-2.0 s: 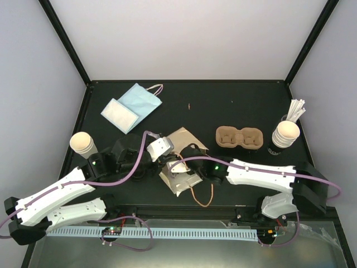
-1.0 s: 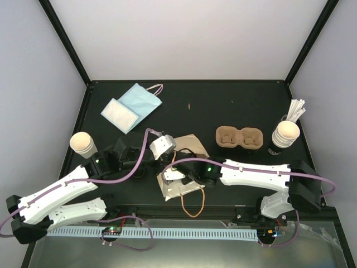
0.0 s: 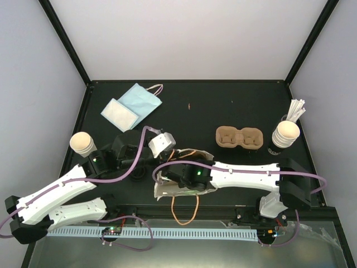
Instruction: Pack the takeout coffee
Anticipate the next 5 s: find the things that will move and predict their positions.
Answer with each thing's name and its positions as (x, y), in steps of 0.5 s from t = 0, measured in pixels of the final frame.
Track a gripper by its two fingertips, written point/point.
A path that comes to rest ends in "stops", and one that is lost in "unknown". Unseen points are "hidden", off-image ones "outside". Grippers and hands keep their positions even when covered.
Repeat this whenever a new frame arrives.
brown paper bag: (185, 173) (197, 178) (197, 174) (196, 171) (196, 167) (196, 161) (190, 152) (182, 142) (178, 135) (178, 131) (178, 131)
black lidded coffee cup: hidden hidden hidden hidden hidden hidden (202, 140) (203, 152) (198, 170) (189, 182) (189, 184)
brown pulp cup carrier: hidden hidden hidden hidden hidden hidden (190, 157) (184, 146) (179, 139) (179, 134) (178, 133)
robot's left gripper: (178, 152)/(178, 152) (184, 166)/(184, 166) (185, 165)/(185, 165) (186, 160)/(186, 160) (186, 160)/(186, 160) (187, 157)/(187, 157) (184, 150)/(184, 150) (175, 134)/(175, 134) (160, 118)/(160, 118) stops
robot's right gripper: (183, 173)/(180, 154) (194, 178)/(190, 160) (194, 173)/(191, 157) (195, 168)/(194, 160) (194, 166)/(194, 157) (195, 168)/(196, 160) (195, 153)/(198, 143) (206, 145)/(211, 135) (192, 177)/(194, 168) (187, 176)/(189, 171) (188, 181)/(190, 177)

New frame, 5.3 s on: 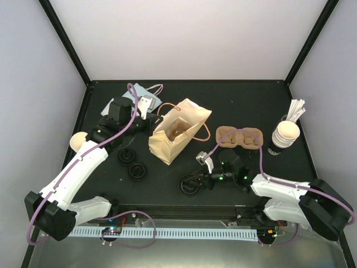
brown paper bag: (178, 131) (178, 132) (178, 133) (177, 133) (176, 131) (173, 130) (171, 128) stops
robot's left gripper: (162, 119)/(162, 119) (162, 119)/(162, 119) (161, 119)/(161, 119) (161, 120)/(161, 120) (154, 119)/(164, 125) (144, 115)/(162, 124) (138, 111)/(157, 121) (139, 114)/(157, 125) stops
robot's right gripper: (187, 181)/(190, 177) (187, 180)/(194, 167) (192, 167)/(203, 150) (201, 155)/(220, 145) (208, 156)/(229, 147) (207, 159)/(226, 151) (194, 178)/(211, 163) (189, 185)/(203, 166) (188, 181)/(203, 162) (185, 184)/(200, 166) (182, 189)/(196, 171)

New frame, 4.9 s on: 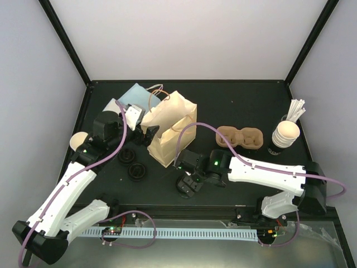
brown paper bag: (171, 128) (171, 128) (171, 128) (171, 128) (171, 128) (171, 128) (171, 128) (171, 128) (171, 129) (171, 132) (173, 137)
black lidded coffee cup: (186, 186) (186, 186) (186, 186) (186, 186) (186, 186) (187, 180) (189, 159) (192, 138) (196, 123) (197, 116) (191, 131)
robot's left gripper: (140, 115)/(158, 127) (140, 116)/(159, 127) (140, 116)/(159, 127) (140, 116)/(159, 128) (140, 116)/(159, 128) (141, 116)/(159, 128) (140, 108)/(158, 117) (144, 108)/(158, 113) (156, 114)/(156, 114) (159, 117)/(159, 117) (164, 126)/(164, 126)
robot's right gripper: (183, 187)/(197, 169) (182, 192)/(195, 174) (181, 192)/(192, 176) (181, 192)/(191, 177) (182, 192)/(191, 177) (181, 186)/(191, 172) (185, 173)/(197, 158) (191, 148)/(206, 132) (200, 129)/(217, 114) (197, 126)/(213, 110) (196, 142)/(208, 123)

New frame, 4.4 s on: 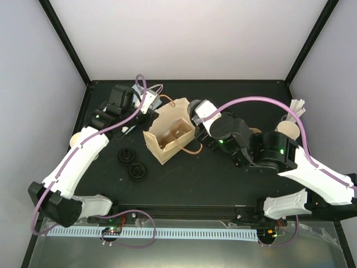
brown paper bag: (171, 131) (173, 136) (175, 141) (175, 142) (177, 147) (178, 152) (179, 158) (179, 163) (180, 168) (182, 172) (182, 173)
black lidded coffee cup: (198, 113) (192, 128) (188, 142) (193, 150) (190, 160) (184, 161) (179, 163) (178, 168) (175, 175) stops
brown pulp cup carrier: (175, 136) (174, 143) (173, 147) (173, 145) (175, 145) (177, 150) (179, 155) (180, 159) (181, 164) (182, 167) hidden
robot's left gripper: (158, 115)/(158, 115) (163, 125)/(163, 125) (164, 126)/(164, 126) (162, 125)/(162, 125) (168, 131)/(168, 131) (171, 142)/(171, 142) (171, 148)/(171, 149) (172, 153)/(172, 153) (173, 155)/(173, 155) (175, 161)/(175, 161) (175, 165)/(175, 165)
robot's right gripper: (198, 124)/(215, 109) (197, 140)/(210, 122) (192, 155)/(199, 136) (194, 164)/(199, 145) (193, 174)/(195, 155) (188, 174)/(187, 156) (180, 175)/(178, 158) (181, 179)/(179, 162) (178, 186)/(177, 169) (179, 189)/(178, 173) (174, 182)/(174, 167)

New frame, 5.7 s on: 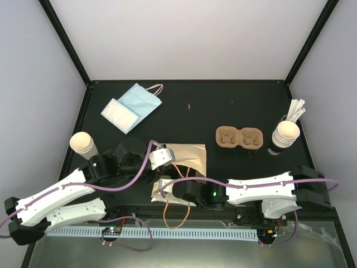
brown paper bag: (181, 174) (180, 171) (183, 175) (184, 177) (183, 178) (182, 178) (182, 177) (183, 178) (186, 177) (188, 176) (185, 176)
robot's left gripper: (174, 166)/(175, 166) (174, 166)/(174, 166) (174, 165)/(174, 166) (174, 170)/(174, 170) (176, 172)/(176, 172) (177, 173)/(177, 173) (177, 171)/(177, 171) (179, 166)/(179, 167) (183, 160)/(183, 160) (186, 153)/(186, 153) (186, 153)/(186, 153)
robot's right gripper: (173, 178)/(174, 163) (172, 177)/(174, 162) (179, 177)/(182, 162) (177, 179)/(179, 164) (175, 178)/(176, 163) (176, 175)/(176, 161) (177, 173)/(175, 159) (176, 177)/(175, 162) (180, 187)/(178, 170) (182, 191)/(179, 174) (180, 192)/(178, 175)

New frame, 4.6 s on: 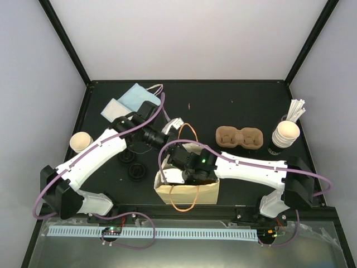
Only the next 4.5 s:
brown paper bag: (187, 176) (185, 175) (183, 171) (182, 171) (181, 170) stops
robot's left gripper: (186, 153)/(186, 153) (185, 152)/(185, 152) (182, 150)/(182, 150) (183, 150)/(183, 150) (181, 150)/(181, 150) stops
robot's right gripper: (181, 192)/(179, 175) (179, 192)/(178, 175) (176, 188)/(175, 171) (175, 187)/(174, 171) (171, 188)/(170, 171) (171, 189)/(172, 172) (169, 188)/(170, 172) (165, 188)/(166, 171) stops

